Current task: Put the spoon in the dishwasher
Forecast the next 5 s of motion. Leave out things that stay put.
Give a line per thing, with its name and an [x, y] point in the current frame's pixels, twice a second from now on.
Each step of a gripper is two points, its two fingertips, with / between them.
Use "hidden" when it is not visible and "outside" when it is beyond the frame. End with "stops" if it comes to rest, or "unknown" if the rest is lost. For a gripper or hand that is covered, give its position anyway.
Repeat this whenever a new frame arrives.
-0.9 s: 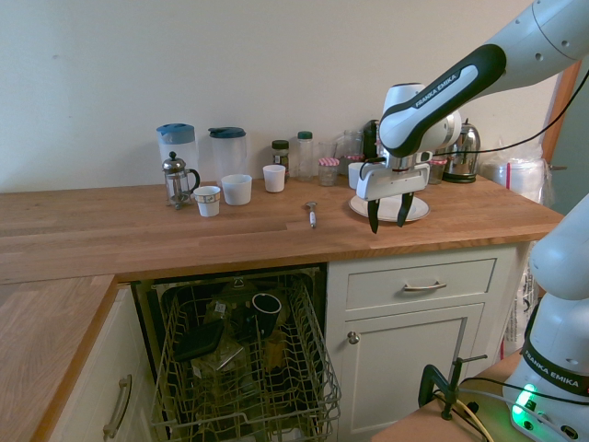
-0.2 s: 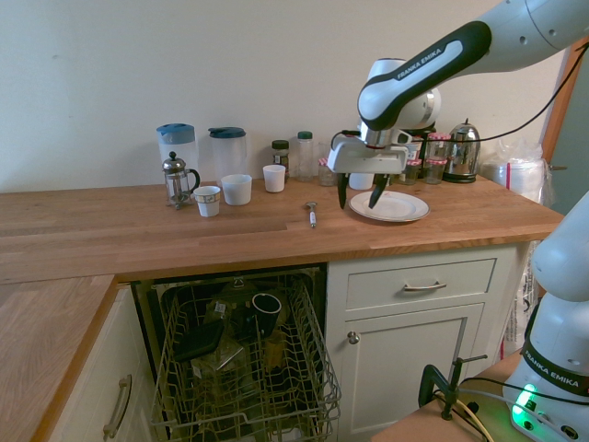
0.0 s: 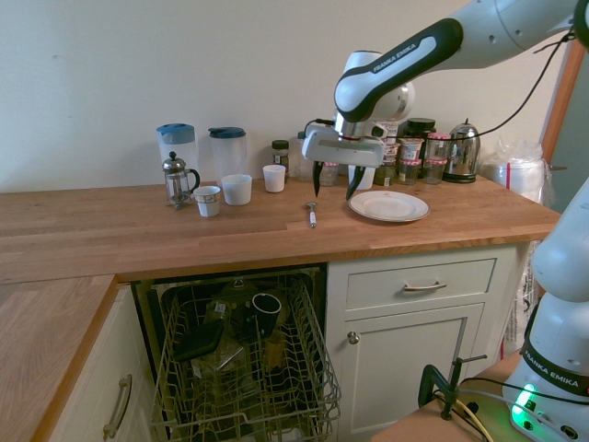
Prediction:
metal spoon with white handle: [312, 215] [312, 215] [312, 215] [312, 215] [312, 215] [312, 215] [311, 213] [306, 205] [299, 212] [290, 233] [286, 252]
robot gripper with black fingers: [317, 196]/[347, 200] [294, 196]/[323, 200] [296, 200]/[323, 204] [298, 208]/[324, 211] [302, 210]/[322, 213] [306, 213]/[320, 214] [309, 213]/[317, 214] [305, 203]/[310, 204] [297, 209]/[302, 210] [286, 228]/[292, 229] [280, 247]/[286, 247]

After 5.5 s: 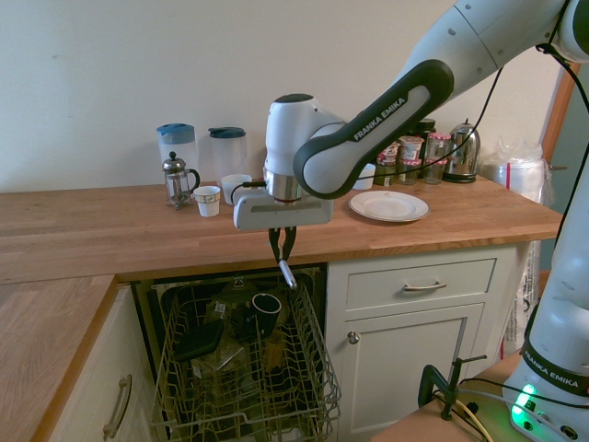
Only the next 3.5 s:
metal spoon with white handle: [284, 269] [287, 311] [291, 337] [290, 352] [290, 363] [285, 369] [280, 381] [275, 391]
robot gripper with black fingers: [278, 263]/[284, 262] [283, 305]/[290, 305] [288, 329]/[295, 329] [287, 344]/[293, 344] [287, 355]/[294, 355] [282, 362]/[289, 361] [273, 358]/[292, 356] [266, 355]/[294, 352]

